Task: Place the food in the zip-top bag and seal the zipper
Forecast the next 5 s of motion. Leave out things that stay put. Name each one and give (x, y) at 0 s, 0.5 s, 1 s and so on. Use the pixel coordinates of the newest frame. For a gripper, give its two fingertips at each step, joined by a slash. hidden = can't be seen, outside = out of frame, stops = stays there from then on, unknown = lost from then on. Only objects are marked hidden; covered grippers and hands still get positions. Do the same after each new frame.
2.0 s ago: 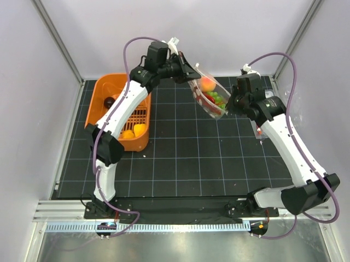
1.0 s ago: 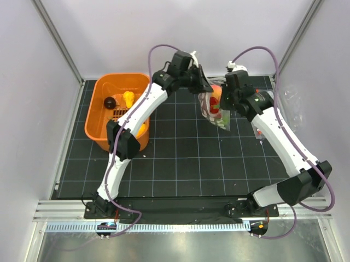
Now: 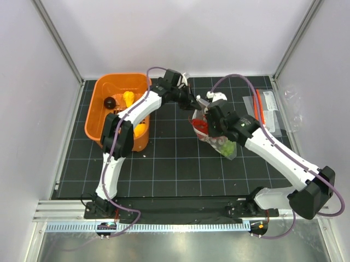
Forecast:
clear dotted zip-top bag: (214, 133) (212, 130) (213, 121) (211, 118) (207, 106) (204, 115) (200, 127) (197, 130) (193, 130) stops
peach: (215, 119) (213, 116) (214, 108) (214, 105) (206, 95) (203, 105) (199, 120) (198, 135) (195, 135) stops
green grapes: (227, 148) (224, 138) (223, 132) (221, 130) (212, 110) (208, 114) (206, 116) (207, 126) (206, 130) (203, 129) (204, 132)
red toy lobster: (206, 129) (204, 130) (205, 123) (205, 120) (205, 112) (203, 123) (200, 134) (194, 134) (191, 134) stops
robot's left gripper: (202, 109)/(202, 109) (200, 108)/(200, 108) (201, 103)/(201, 103) (201, 104)/(201, 104) (205, 92)/(205, 92) (198, 104)/(198, 104) (194, 131)/(194, 131) (186, 126)/(186, 126) (183, 121)/(183, 121) stops
robot's right gripper: (209, 129)/(213, 129) (201, 116)/(213, 114) (209, 96)/(217, 98) (205, 90)/(215, 91) (207, 77)/(217, 79) (214, 77)/(226, 80) (203, 109)/(217, 109) (199, 120)/(214, 119) (198, 125)/(212, 123) (193, 134)/(206, 129) (198, 141)/(200, 140)

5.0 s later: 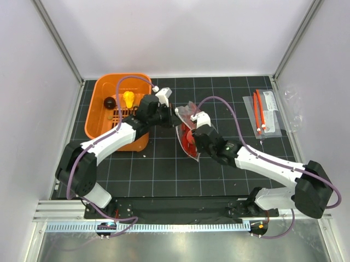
clear dotted zip-top bag: (192, 130) (202, 143) (203, 152) (201, 153) (202, 154) (202, 154) (202, 154) (203, 154) (204, 154) (204, 155) (203, 157)
peach: (193, 136) (202, 146) (194, 154) (192, 156) (192, 159) (191, 161) (191, 161) stops
green grapes: (203, 131) (209, 148) (209, 170) (210, 169) (210, 168) (210, 168) (210, 168) stops
red toy lobster: (189, 135) (199, 143) (207, 149) (203, 150) (204, 151) (203, 151) (204, 151) (204, 151) (205, 152) stops
robot's left gripper: (182, 122)/(182, 122) (198, 130)/(198, 130) (201, 135)/(201, 135) (201, 133)/(201, 133) (199, 136)/(199, 136) (198, 136)/(198, 136) (198, 137)/(198, 137) (198, 138)/(198, 138) (190, 125)/(194, 132) (184, 121)/(192, 130) (191, 125)/(196, 135)
robot's right gripper: (197, 142)/(201, 140) (198, 141)/(198, 141) (178, 157)/(190, 146) (199, 135)/(213, 129) (204, 124)/(217, 121) (197, 128)/(203, 124) (197, 129)/(204, 125) (199, 129)/(200, 128) (202, 128)/(202, 128) (202, 129)/(202, 129) (198, 134)/(198, 134)

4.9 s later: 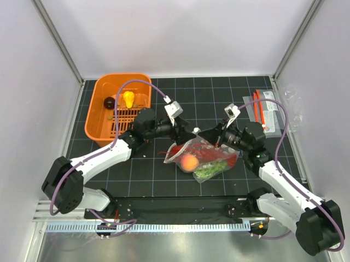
clear dotted zip-top bag: (203, 157) (203, 158) (204, 157) (206, 155) (214, 151) (224, 147) (226, 147) (224, 148) (225, 149) (225, 154) (224, 157)
peach: (189, 163) (189, 164) (190, 163) (192, 160) (202, 154) (214, 150) (216, 148) (215, 148) (217, 149) (219, 152) (217, 154)
green grapes: (211, 170) (211, 171) (211, 171) (211, 170) (215, 167) (219, 167) (220, 167) (218, 167) (219, 168) (222, 172) (220, 173)
red toy lobster: (205, 154) (205, 154) (206, 154) (209, 153) (216, 150) (226, 150) (228, 149) (226, 149) (227, 149) (229, 152) (228, 153)
robot's left gripper: (190, 124)/(196, 135) (195, 128)/(198, 133) (198, 131)/(198, 133) (200, 132)/(201, 133) (201, 133)/(201, 134) (201, 135)/(201, 136) (194, 135)/(195, 136) (195, 134)/(196, 135) (199, 136)/(200, 138) (202, 141)/(203, 142) (199, 142)/(199, 144)
robot's right gripper: (199, 133)/(199, 133) (198, 135)/(198, 135) (200, 133)/(200, 132) (210, 129)/(210, 128) (242, 125)/(242, 125) (264, 131)/(264, 131) (270, 130)/(273, 132) (221, 116)/(239, 120) (228, 111)/(241, 126) (218, 122)/(230, 137) (222, 130)/(223, 132)

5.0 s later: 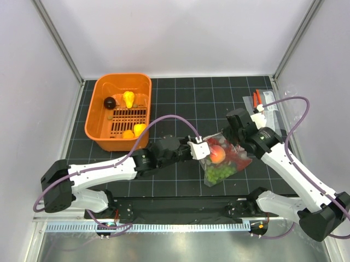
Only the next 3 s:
clear dotted zip-top bag: (224, 157) (227, 154) (231, 150) (212, 140) (197, 137) (180, 137) (180, 138)
peach: (217, 154) (222, 153) (224, 150) (205, 138) (190, 136) (168, 136) (170, 138)
green grapes: (220, 174) (222, 170) (225, 168) (211, 163) (199, 159) (188, 154) (191, 154)
red toy lobster: (227, 153) (231, 151) (234, 149) (213, 143) (199, 140) (181, 139) (182, 139)
robot's left gripper: (199, 142)/(199, 144) (201, 140)/(201, 142) (206, 137)/(207, 138) (182, 126)/(183, 127) (165, 119)/(166, 120) (132, 114)/(153, 114) (144, 115)/(164, 118)
robot's right gripper: (222, 131)/(223, 132) (232, 129)/(232, 129) (247, 125)/(247, 125) (249, 121)/(263, 133) (238, 121)/(253, 130) (242, 118)/(257, 130) (247, 116)/(261, 129)

